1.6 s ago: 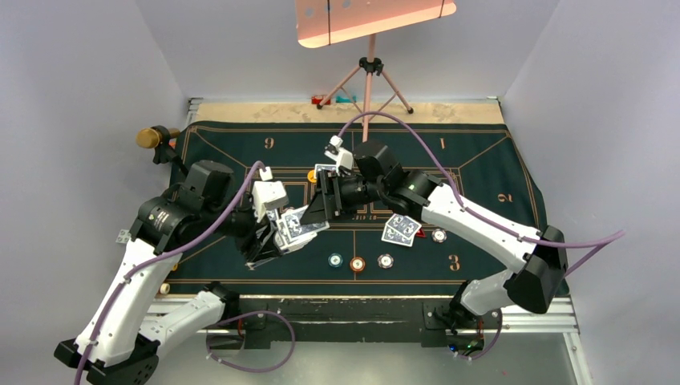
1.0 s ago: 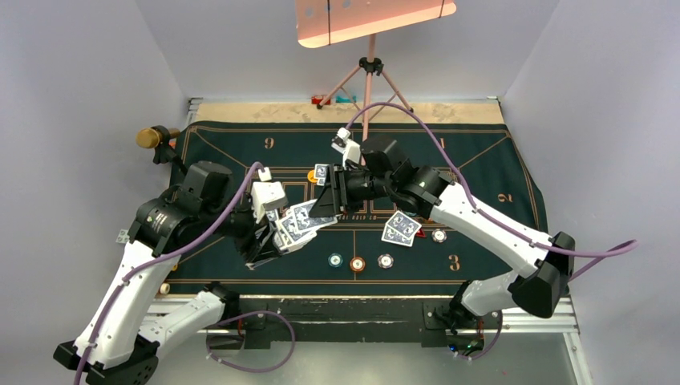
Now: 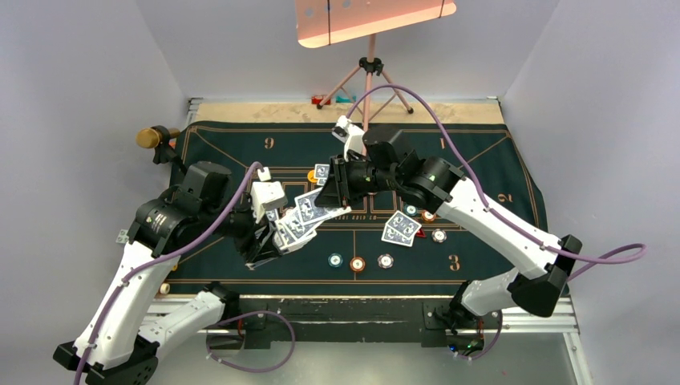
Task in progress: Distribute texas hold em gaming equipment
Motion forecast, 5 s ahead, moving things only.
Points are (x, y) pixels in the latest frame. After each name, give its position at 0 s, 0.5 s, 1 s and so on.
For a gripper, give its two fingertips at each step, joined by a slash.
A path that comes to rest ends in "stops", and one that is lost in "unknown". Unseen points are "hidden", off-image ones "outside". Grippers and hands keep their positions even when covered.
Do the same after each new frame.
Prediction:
blue-backed playing card: (319, 205) (325, 189) (332, 173) (348, 160) hidden hidden hidden hidden hidden (327, 212) (327, 212)
blue-backed spades playing card: (304, 220) (304, 219) (305, 219) (304, 218) (303, 219) (303, 221) (304, 221) (304, 221) (305, 221) (314, 231) (315, 268)
right gripper: (315, 204)/(318, 207) (321, 188)/(325, 191) (328, 171)/(331, 174) (345, 158)/(348, 161) (329, 170)/(332, 172) (310, 187)/(313, 189) (301, 201)/(305, 203) (298, 206)/(302, 209) (299, 206)/(309, 210) (300, 206)/(318, 205) (330, 198)/(349, 192)

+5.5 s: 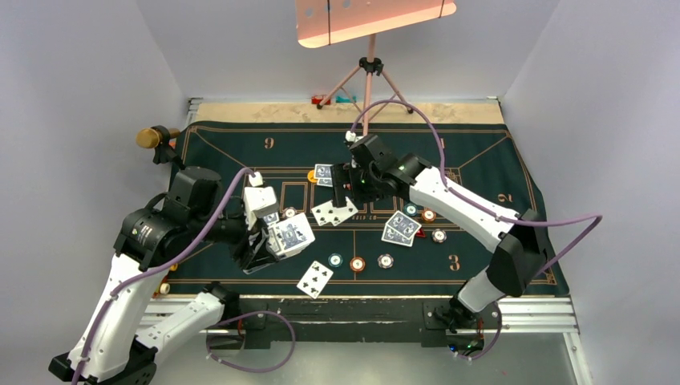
deck of blue-backed cards: (291, 234) (292, 234) (299, 225) (305, 221) (305, 221) (301, 221) stops
blue-backed playing card: (293, 231) (294, 232) (301, 222) (307, 218) (307, 218) (309, 215) (313, 211) (322, 197) (345, 179) hidden hidden
left gripper: (270, 222)/(282, 254) (271, 222)/(283, 254) (279, 215)/(291, 246) (285, 211)/(296, 240) (285, 211)/(296, 240) (280, 212)/(292, 242) (280, 212)/(291, 242) stops
right gripper: (339, 206)/(359, 202) (317, 184)/(333, 190) (304, 197)/(317, 205) (296, 212)/(307, 219) (296, 217)/(304, 221) (304, 214)/(308, 217) (310, 208)/(314, 211) (320, 193)/(323, 196) (341, 175)/(344, 179) (322, 178)/(325, 180) (313, 200)/(316, 202)

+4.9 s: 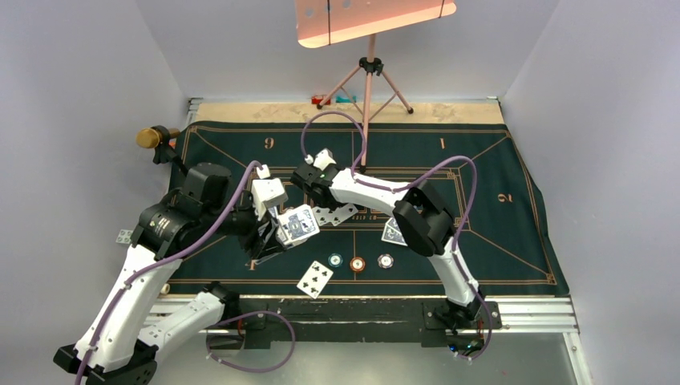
blue-backed playing card: (299, 222) (298, 222) (297, 221) (298, 219) (298, 219) (299, 220) (302, 218) (304, 214) (304, 212) (305, 208) (309, 200)
right gripper: (312, 199)/(316, 201) (316, 211)/(319, 213) (320, 214)/(324, 216) (322, 217)/(333, 215) (335, 194)/(353, 192) (333, 180)/(351, 183) (312, 195)/(327, 200) (299, 211)/(311, 215) (295, 220)/(303, 222) (302, 215)/(306, 216) (310, 206)/(314, 208)

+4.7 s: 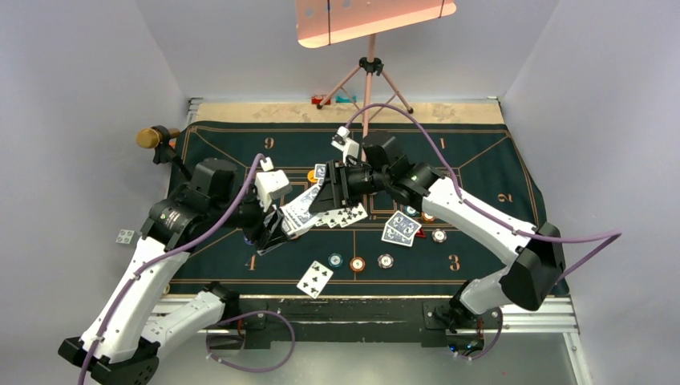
blue-backed playing card: (306, 204) (311, 196) (320, 187) (328, 178) (348, 176) (344, 198) (334, 218) (334, 225) stops
right gripper: (308, 210)/(311, 212) (312, 202)/(316, 204) (321, 192)/(325, 194) (331, 181)/(334, 183) (350, 176)/(354, 178) (346, 196)/(349, 198) (337, 216)/(342, 218) (339, 222)/(349, 224) (349, 200)/(365, 204) (330, 179)/(344, 186) (309, 200)/(320, 206)

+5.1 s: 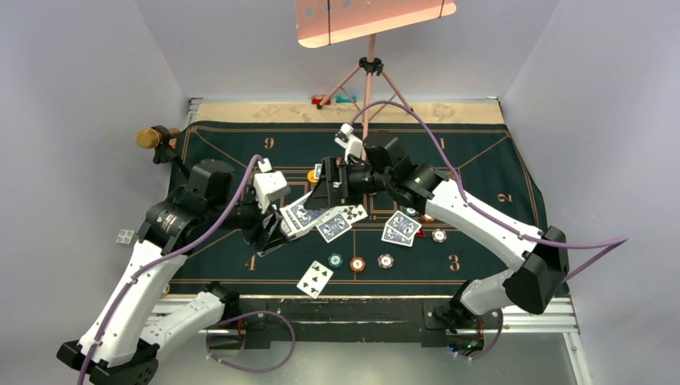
blue-backed playing card: (309, 208) (310, 207) (317, 200) (324, 197) (325, 202) (324, 214) (325, 213) (325, 211) (323, 209) stops
right gripper: (304, 205)/(315, 211) (306, 205)/(311, 208) (314, 197)/(317, 199) (319, 193)/(323, 196) (319, 191)/(326, 196) (316, 190)/(330, 198) (324, 199)/(339, 204) (334, 207)/(347, 210) (334, 199)/(347, 203) (334, 191)/(347, 195) (329, 190)/(341, 195)

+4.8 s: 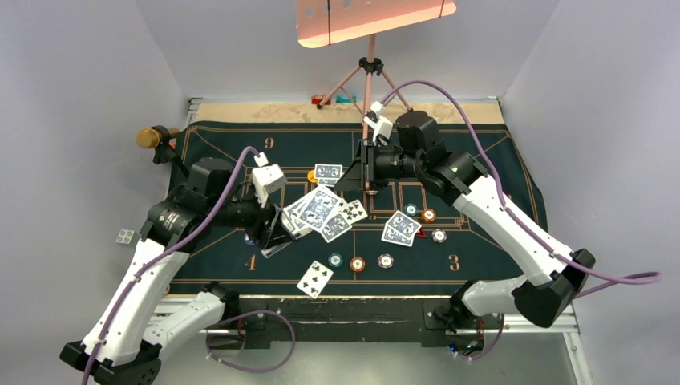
blue-backed playing card: (320, 207) (317, 209) (315, 209) (316, 208) (319, 208) (319, 208) (319, 205) (321, 193) (341, 160) (347, 184) (343, 207)
blue-backed playing card: (317, 207) (315, 209) (313, 210) (313, 210) (315, 210) (314, 210) (313, 209) (313, 208) (312, 207) (311, 212) (311, 222)
left gripper: (283, 211)/(295, 239) (283, 211)/(295, 240) (283, 211)/(295, 240) (283, 211)/(295, 240) (283, 211)/(295, 240) (283, 211)/(295, 240) (283, 211)/(295, 240) (283, 211)/(295, 240) (282, 211)/(295, 241) (281, 214)/(294, 245) (279, 222)/(291, 253)
right gripper: (334, 186)/(346, 191) (322, 195)/(335, 200) (314, 208)/(326, 211) (314, 219)/(322, 221) (318, 217)/(324, 220) (323, 215)/(326, 217) (326, 209)/(329, 211) (328, 198)/(331, 201) (348, 166)/(351, 168) (351, 188)/(354, 191) (345, 210)/(348, 212)

